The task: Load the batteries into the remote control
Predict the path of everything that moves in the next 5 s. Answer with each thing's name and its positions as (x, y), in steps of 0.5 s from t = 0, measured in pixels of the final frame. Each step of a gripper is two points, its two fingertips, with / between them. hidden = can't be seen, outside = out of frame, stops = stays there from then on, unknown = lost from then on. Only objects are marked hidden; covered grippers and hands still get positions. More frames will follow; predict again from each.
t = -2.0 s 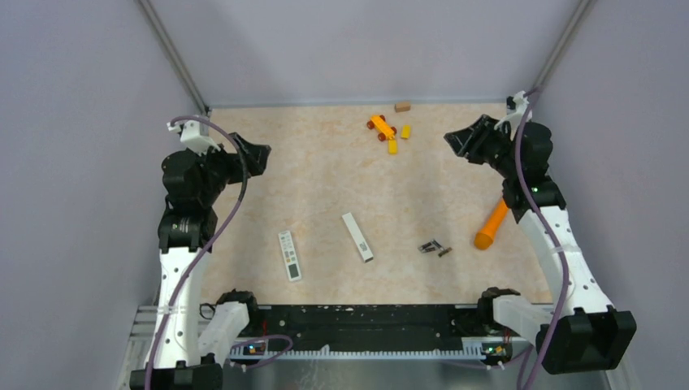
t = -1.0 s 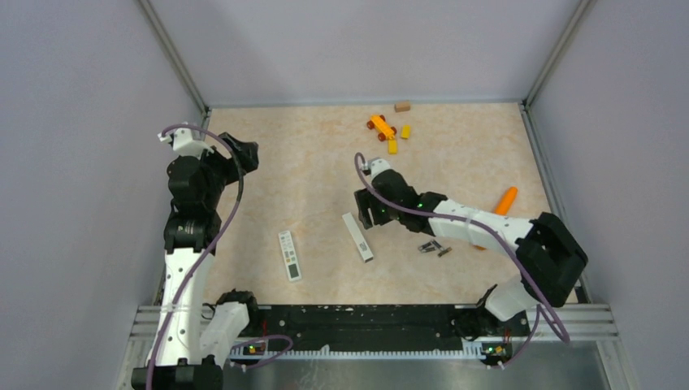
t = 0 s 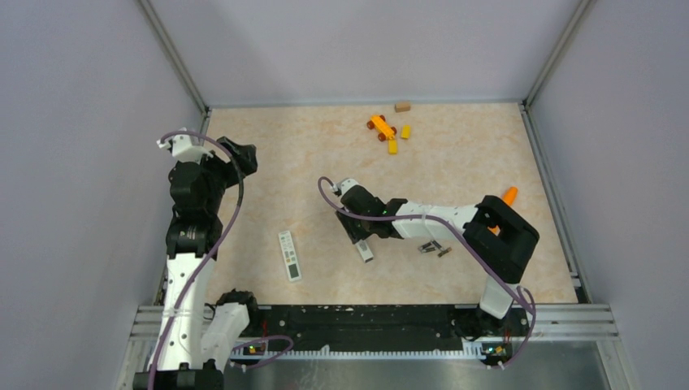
white remote control: (357, 237) (355, 235) (351, 228) (348, 171) (356, 176) (363, 178) (364, 178) (364, 176) (355, 168) (352, 176) (353, 186)
white battery cover: (357, 237) (355, 235) (351, 228) (348, 171) (356, 176) (363, 178) (364, 178) (364, 176) (355, 168) (352, 176) (353, 186)
robot's left gripper: (224, 160)/(251, 146) (224, 160)/(250, 146) (228, 160)/(255, 146) (282, 152)/(308, 158) (336, 179)/(354, 208) (353, 175)/(365, 200) (363, 176)/(370, 190) (364, 173)/(369, 183) (339, 159)/(346, 166) (347, 166)/(350, 174) (349, 176)/(349, 184)
robot's right gripper: (350, 234)/(360, 227) (346, 232)/(354, 227) (344, 224)/(351, 220) (347, 157)/(350, 163) (361, 165)/(364, 173) (367, 166)/(370, 174) (366, 166)/(370, 175) (366, 165)/(371, 179) (371, 171)/(385, 180) (365, 186)/(373, 163) (358, 204)/(357, 190)

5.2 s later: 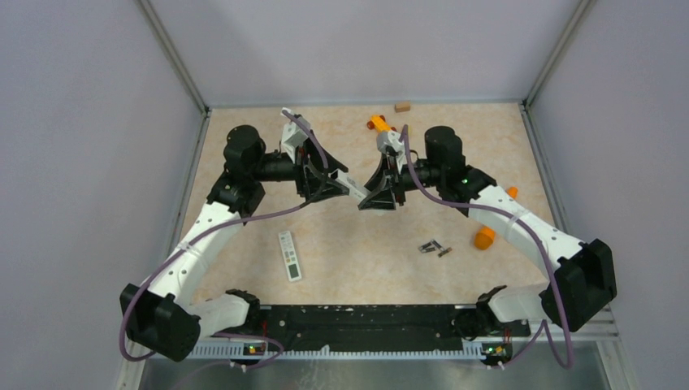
white remote control: (354, 187) (356, 187) (356, 188) (355, 189) (354, 189) (353, 184) (353, 168) (352, 155) (351, 153) (349, 154) (341, 148)
white battery cover: (354, 187) (356, 187) (356, 188) (355, 189) (354, 189) (353, 184) (353, 167) (352, 153) (351, 152) (349, 153) (341, 147)
robot's left gripper: (348, 170)/(349, 189) (342, 177)/(346, 193) (344, 176)/(347, 192) (345, 178)/(346, 194) (345, 183)/(346, 192) (341, 175)/(342, 184) (333, 151)/(334, 163) (332, 142)/(333, 154) (332, 140)/(333, 152) (330, 143)/(332, 154) (324, 141)/(327, 152)
robot's right gripper: (358, 204)/(357, 196) (358, 198)/(358, 190) (358, 200)/(357, 192) (356, 204)/(355, 197) (356, 206)/(355, 198) (357, 197)/(358, 178) (368, 159)/(366, 169) (376, 148)/(363, 155) (368, 149)/(362, 153) (368, 152)/(363, 157) (373, 154)/(367, 159)

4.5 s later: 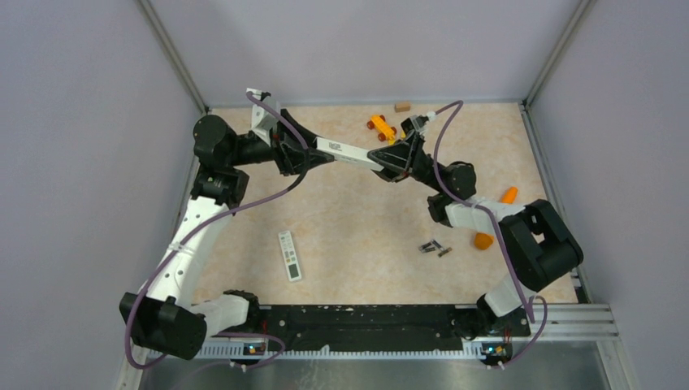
white remote control: (350, 154) (342, 149) (334, 143) (335, 149) (337, 156) (335, 158) (329, 162) (321, 168) (323, 169) (330, 176) (340, 192)
white battery cover: (350, 153) (342, 147) (334, 142) (335, 148) (337, 155) (336, 156) (339, 153) (359, 156) (374, 180) (379, 196) (379, 196)
robot's left gripper: (331, 143)/(332, 154) (325, 142)/(328, 152) (313, 133)/(317, 144) (318, 144)/(321, 155) (318, 148)/(321, 159) (317, 150)/(319, 161) (311, 152)/(316, 161) (305, 160)/(311, 168) (309, 162)/(314, 171) (317, 166)/(319, 176) (325, 179)/(324, 190)
robot's right gripper: (368, 152)/(363, 156) (372, 154)/(366, 159) (380, 151)/(369, 160) (369, 153)/(365, 160) (364, 158)/(363, 161) (363, 159)/(363, 159) (368, 153)/(368, 154) (390, 158)/(390, 158) (400, 188)/(403, 191) (390, 184)/(405, 188) (373, 170)/(370, 170)

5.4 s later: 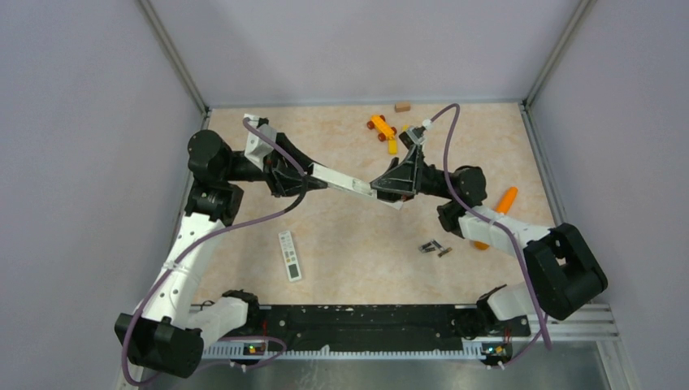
white remote control: (344, 182) (349, 172) (351, 152) (347, 144) (340, 147) (335, 150) (333, 167) (334, 179) stops
robot's left gripper: (328, 170)/(327, 182) (327, 151)/(329, 187) (315, 140)/(325, 147) (332, 140)/(333, 137) (336, 134)/(336, 133) (334, 145)/(337, 146) (329, 159)/(333, 160) (330, 169)/(334, 168) stops
robot's right gripper: (371, 183)/(360, 189) (369, 179)/(366, 181) (382, 152)/(381, 152) (365, 156)/(365, 156) (358, 156)/(359, 157) (364, 168)/(376, 171) (415, 206)/(427, 210) (436, 232)/(443, 233) (448, 244)/(455, 247) (448, 246)/(452, 249) (452, 248)/(452, 248)

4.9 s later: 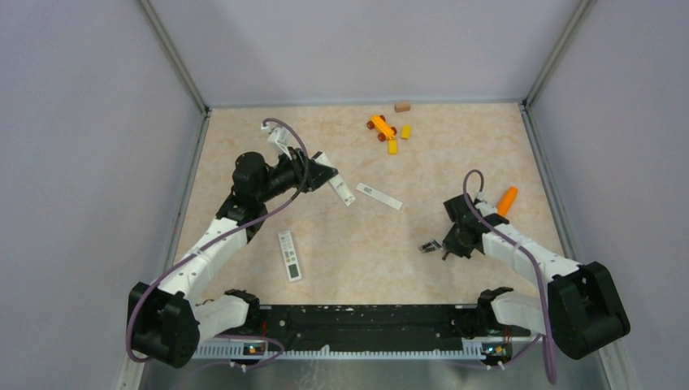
white remote control: (336, 179) (342, 187) (347, 186) (350, 185) (349, 185) (349, 184) (348, 182) (347, 180) (343, 172) (336, 160) (333, 156)
small dark battery: (446, 254) (441, 211) (394, 200) (354, 194) (353, 195) (353, 195) (353, 196) (352, 194) (351, 188) (347, 175) (343, 172)
robot's left gripper: (332, 169)/(337, 170) (339, 176)/(343, 177) (350, 173)/(351, 175) (352, 172)/(352, 172) (352, 174)/(352, 174) (351, 172)/(352, 171) (351, 171)/(351, 170) (349, 168)/(349, 168) (343, 160)/(344, 159) (337, 151)/(338, 150) (334, 146)/(335, 145)
robot's right gripper: (450, 249)/(451, 249) (448, 210)/(449, 210) (392, 172)/(393, 172) (351, 184)/(352, 183) (351, 184)/(352, 184) (350, 187)/(351, 187) (350, 190)/(351, 189) (348, 194)/(356, 187) (356, 176)/(381, 175) (346, 175)/(361, 186) (343, 169)/(355, 184)

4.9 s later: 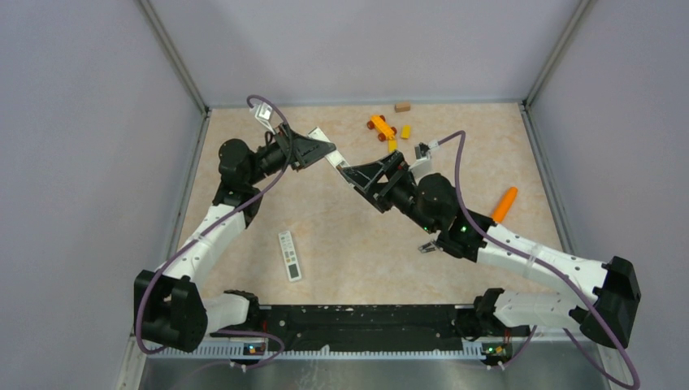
white remote control: (334, 156) (329, 158) (330, 162) (331, 165) (332, 166) (331, 165) (330, 163) (329, 169) (325, 179) (324, 184) (328, 186)
small dark battery: (343, 171) (340, 174) (341, 178) (341, 182) (341, 182) (340, 181) (340, 179) (337, 184) (333, 194) (332, 199) (335, 201)
robot's left gripper: (334, 146)/(335, 145) (328, 147)/(329, 146) (329, 150)/(330, 149) (330, 153)/(330, 151) (330, 153)/(331, 152) (331, 153)/(330, 151) (332, 151)/(331, 148) (328, 155)/(329, 153) (323, 166)/(325, 166) (322, 172)/(324, 172) (328, 176)/(330, 174)
robot's right gripper: (343, 169)/(355, 184) (344, 172)/(358, 187) (335, 171)/(349, 186) (331, 167)/(344, 182) (333, 168)/(341, 180) (334, 170)/(339, 177) (335, 169)/(340, 175) (367, 159)/(382, 166) (408, 200)/(422, 201) (436, 227)/(444, 227) (439, 245)/(449, 245)

